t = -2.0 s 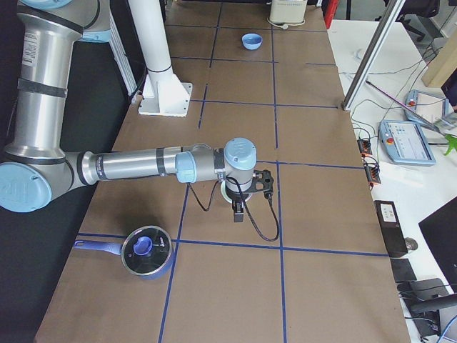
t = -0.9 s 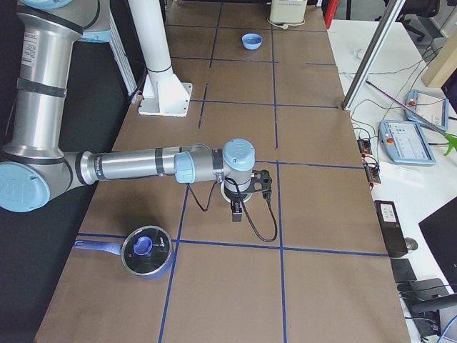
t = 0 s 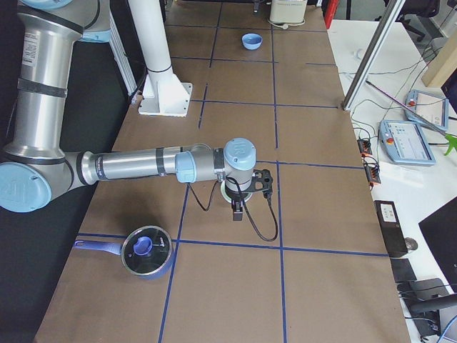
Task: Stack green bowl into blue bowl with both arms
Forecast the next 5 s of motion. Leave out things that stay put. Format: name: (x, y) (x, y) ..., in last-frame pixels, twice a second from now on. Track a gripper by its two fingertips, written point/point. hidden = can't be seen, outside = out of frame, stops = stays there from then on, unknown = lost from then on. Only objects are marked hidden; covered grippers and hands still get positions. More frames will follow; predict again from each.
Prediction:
blue bowl: (251, 41) (251, 41) (251, 41) (251, 41) (254, 43) (257, 45) (256, 56) (247, 85) (243, 97) stops
robot's left gripper: (254, 9)/(253, 15) (252, 23)/(251, 29) (251, 28)/(250, 34) (253, 32)/(252, 37) (253, 36)/(252, 40) (256, 42)/(256, 42) (254, 58)/(254, 58) (244, 85)/(244, 85) (244, 92)/(244, 92) (245, 88)/(246, 92) (247, 75)/(248, 81)

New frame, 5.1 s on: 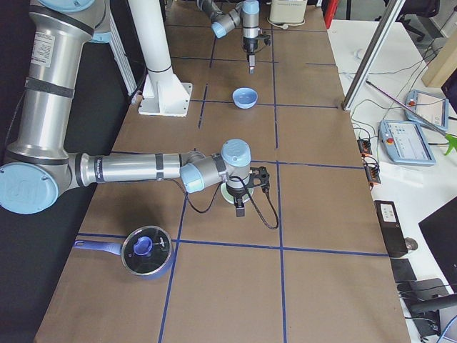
green bowl: (236, 190) (237, 190) (238, 191) (241, 176) (244, 156) (244, 133) (245, 110) (245, 92) (245, 94) stops
robot's left gripper: (249, 72)/(250, 77) (255, 53)/(256, 57) (256, 40)/(255, 45) (256, 32)/(254, 37) (254, 26)/(252, 31) (254, 17)/(251, 22) (254, 13)/(250, 19) stops
robot's right gripper: (236, 193)/(239, 214) (237, 195)/(238, 216) (235, 197)/(235, 216) (236, 196)/(236, 203) (244, 167)/(244, 168) (245, 117)/(245, 118) (244, 94)/(244, 95) (243, 98)/(243, 99) (242, 100)/(242, 101) (242, 102)/(242, 103) (244, 97)/(241, 106)

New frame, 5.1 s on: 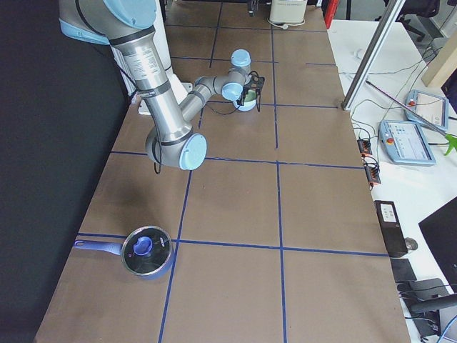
robot's left gripper: (254, 13)/(250, 19) (253, 13)/(249, 18) (255, 4)/(250, 11) outside/(249, 1) stops
robot's right gripper: (246, 96)/(242, 106) (252, 98)/(245, 114) (252, 137)/(248, 155) (236, 192)/(238, 214) (226, 211)/(230, 235) (223, 208)/(226, 232) (222, 210)/(225, 233) stops

